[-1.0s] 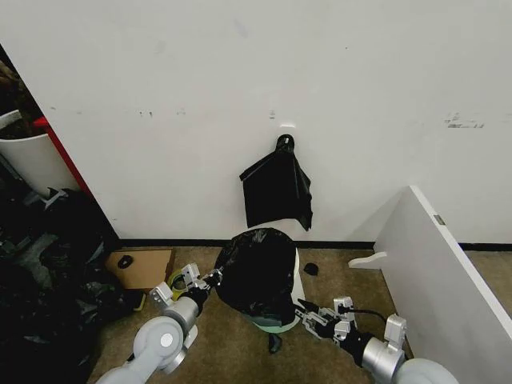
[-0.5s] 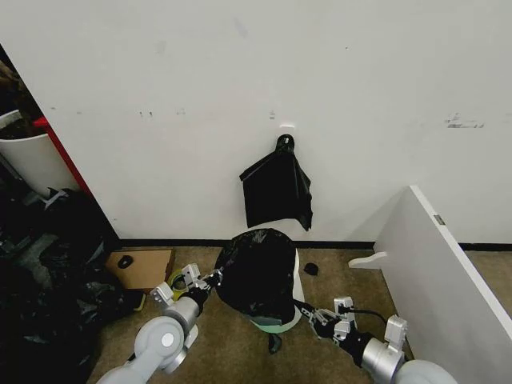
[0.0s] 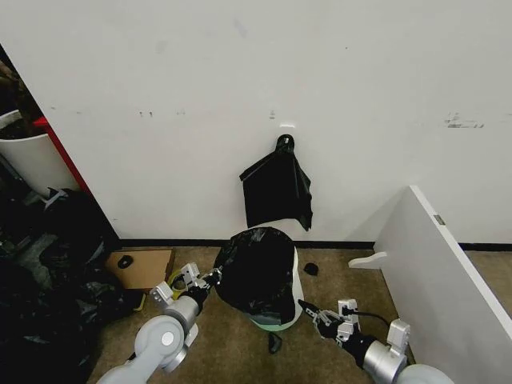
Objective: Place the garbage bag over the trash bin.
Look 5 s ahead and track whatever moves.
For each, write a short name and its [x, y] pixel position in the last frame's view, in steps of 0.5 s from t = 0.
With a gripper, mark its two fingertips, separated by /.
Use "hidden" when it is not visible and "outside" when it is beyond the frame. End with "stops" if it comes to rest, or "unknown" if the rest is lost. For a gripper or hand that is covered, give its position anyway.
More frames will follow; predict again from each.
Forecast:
pale green trash bin: [260, 282] [260, 282] [262, 283] [263, 284] [262, 282] [260, 280] [251, 281] [250, 273] [249, 271] [246, 275] [246, 275]
robot's left gripper: [223, 262]/[224, 262] [222, 262]/[223, 261] [224, 263]/[225, 263] [225, 263]/[226, 263] [223, 262]/[224, 261] [223, 260]/[224, 260] [216, 258]/[217, 258] [217, 254]/[218, 253] [217, 253]/[219, 253] [210, 257]/[222, 249] [205, 253]/[226, 243]
robot's right gripper: [301, 302]/[301, 302] [305, 304]/[301, 305] [301, 302]/[290, 307] [292, 310]/[292, 310] [301, 302]/[301, 302] [295, 318]/[294, 318] [313, 303]/[304, 305] [350, 291]/[326, 288] [350, 292]/[325, 289] [347, 293]/[322, 291] [342, 293]/[317, 292]

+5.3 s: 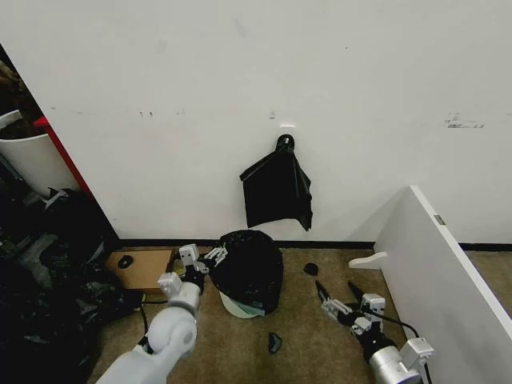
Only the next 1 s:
robot's left gripper: [198, 239]/[224, 235] [169, 256]/[206, 257] [131, 266]/[175, 264]
robot's right gripper: [349, 280]/[321, 280] [383, 258]/[343, 260] [395, 264]/[353, 266]

